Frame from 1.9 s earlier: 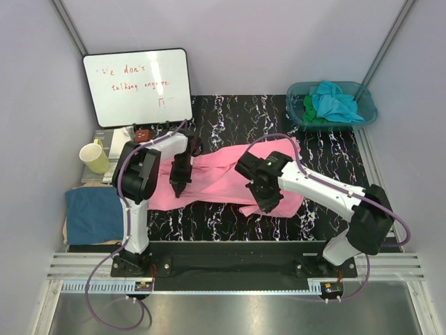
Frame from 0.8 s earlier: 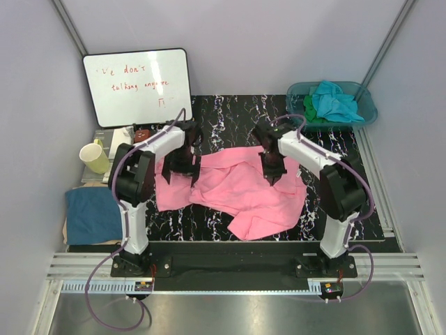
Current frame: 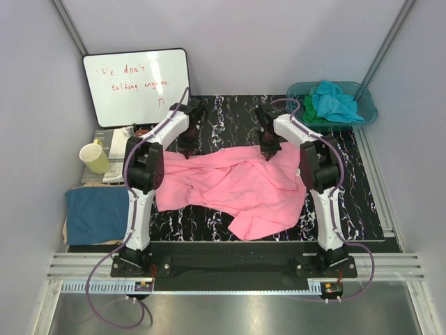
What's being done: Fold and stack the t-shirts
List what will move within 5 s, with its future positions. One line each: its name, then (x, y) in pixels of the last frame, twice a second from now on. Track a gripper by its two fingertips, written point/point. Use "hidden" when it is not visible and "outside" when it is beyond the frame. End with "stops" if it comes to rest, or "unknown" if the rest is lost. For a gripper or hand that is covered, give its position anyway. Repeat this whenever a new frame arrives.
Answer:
pink t-shirt: (236, 187) (235, 175) (234, 167) (234, 168) stops
robot's left gripper: (187, 157)/(187, 157) (188, 155)/(188, 155) (175, 146)/(175, 146) (157, 153)/(174, 154) (154, 150)/(172, 150) (163, 154)/(163, 154) (166, 158)/(166, 158) (151, 171)/(173, 173) (165, 155)/(179, 152) (161, 158)/(174, 151) (166, 154)/(176, 149)
robot's right gripper: (268, 159)/(268, 159) (264, 141)/(264, 141) (264, 135)/(264, 135) (267, 139)/(267, 139) (268, 141)/(268, 141) (269, 141)/(269, 141) (269, 141)/(269, 141) (265, 143)/(280, 144) (268, 138)/(285, 140) stops

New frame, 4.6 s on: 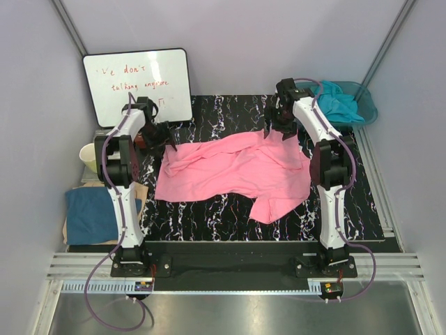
robot's left gripper: (163, 157)/(176, 149) (167, 155)/(176, 149) (172, 147)/(172, 147) (169, 142)/(173, 140) (167, 142)/(175, 138) (169, 148)/(172, 147) (169, 147)/(169, 147) (165, 129)/(165, 129) (162, 134)/(177, 125) (155, 140)/(174, 130) (156, 190)/(176, 180)
robot's right gripper: (265, 138)/(283, 139) (265, 140)/(282, 142) (265, 141)/(282, 143) (264, 143)/(281, 145) (264, 143)/(281, 145) (264, 143)/(281, 145) (264, 143)/(281, 145) (265, 145)/(281, 147) (265, 146)/(281, 149) (266, 153)/(286, 155) (259, 200)/(277, 199)

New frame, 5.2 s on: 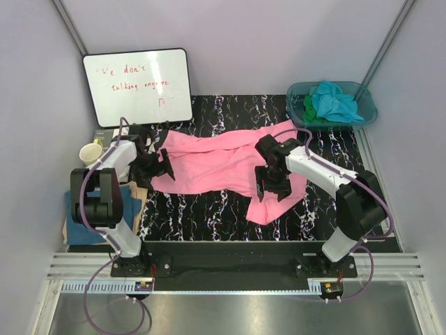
pink t-shirt: (233, 167) (233, 167) (233, 167) (233, 167) (234, 165) (237, 159) (240, 154) (240, 151) stops
robot's left gripper: (154, 188)/(174, 179) (148, 188)/(169, 180) (145, 189)/(166, 181) (151, 189)/(162, 185) (156, 181)/(156, 181) (156, 158)/(156, 158) (164, 140)/(164, 140) (165, 143)/(165, 143) (163, 140)/(165, 139) (155, 141)/(174, 133) (182, 132)/(182, 132)
robot's right gripper: (261, 201)/(278, 200) (261, 210)/(273, 209) (265, 205)/(265, 205) (265, 201)/(265, 201) (273, 189)/(273, 189) (293, 172)/(293, 172) (302, 144)/(302, 144) (303, 130)/(303, 130) (303, 123)/(303, 123) (293, 128)/(315, 128) (290, 145)/(290, 145)

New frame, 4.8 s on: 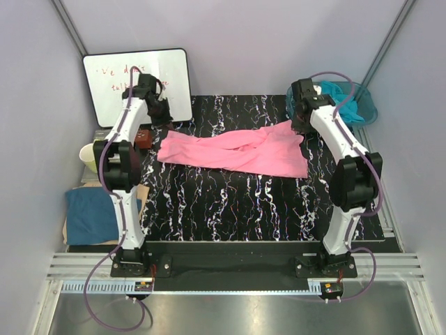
pink t-shirt: (240, 149) (238, 150) (234, 151) (228, 172) (232, 184) (234, 186) (235, 181) (237, 172) (239, 165) stops
robot's left gripper: (174, 128)/(174, 128) (185, 145)/(185, 145) (184, 162)/(184, 162) (201, 217)/(201, 217) (216, 217)/(216, 217) (203, 193)/(203, 193) (199, 183)/(199, 183) (199, 181)/(199, 181) (199, 190)/(202, 190) (193, 205)/(213, 203) (205, 215)/(209, 214)
robot's right gripper: (300, 132)/(300, 132) (278, 162)/(278, 162) (273, 150)/(273, 150) (256, 134)/(256, 134) (243, 132)/(243, 132) (261, 133)/(261, 133) (257, 137)/(257, 137) (261, 120)/(261, 120) (264, 125)/(264, 125) (253, 201)/(268, 211) (239, 225)/(252, 236)

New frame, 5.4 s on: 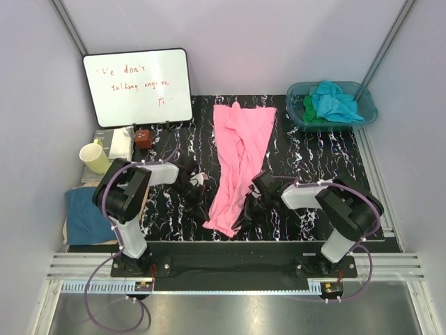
pink t-shirt: (239, 165) (239, 169) (240, 173) stops
robot's left gripper: (209, 220)/(209, 220) (217, 234)/(217, 234) (206, 224)/(227, 222) (211, 175)/(229, 170) (215, 169)/(227, 164) (226, 164)/(226, 164) (227, 160)/(227, 160) (213, 162)/(229, 153) (205, 186)/(222, 178) (216, 202)/(225, 197) (214, 228)/(225, 222)
robot's right gripper: (234, 229)/(234, 229) (255, 236)/(255, 236) (253, 226)/(272, 230) (237, 203)/(256, 203) (217, 232)/(230, 226) (228, 240)/(229, 239) (232, 251)/(233, 251) (221, 216)/(239, 205) (254, 190)/(277, 188) (256, 202)/(269, 206) (259, 217)/(273, 223)

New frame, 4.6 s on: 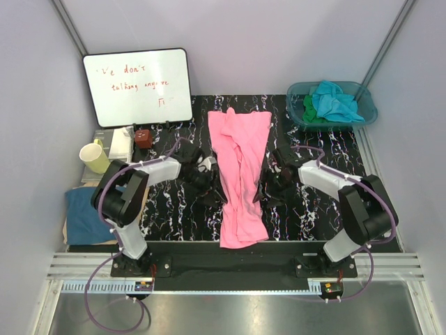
pink t-shirt: (241, 174) (241, 174) (241, 174) (240, 171) (239, 163) (239, 153) (239, 146) stops
robot's left gripper: (218, 207)/(227, 202) (215, 233)/(226, 227) (224, 239)/(228, 238) (226, 239)/(226, 239) (222, 217)/(222, 217) (221, 163)/(221, 163) (221, 149)/(221, 149) (207, 147)/(225, 138) (199, 171)/(218, 164) (213, 176)/(228, 168) (229, 179)/(229, 179)
robot's right gripper: (254, 201)/(267, 206) (259, 221)/(272, 228) (257, 227)/(267, 235) (260, 231)/(260, 231) (259, 204)/(259, 204) (260, 174)/(260, 174) (258, 148)/(258, 148) (251, 136)/(264, 138) (248, 140)/(260, 144) (251, 173)/(261, 179) (253, 178)/(253, 178)

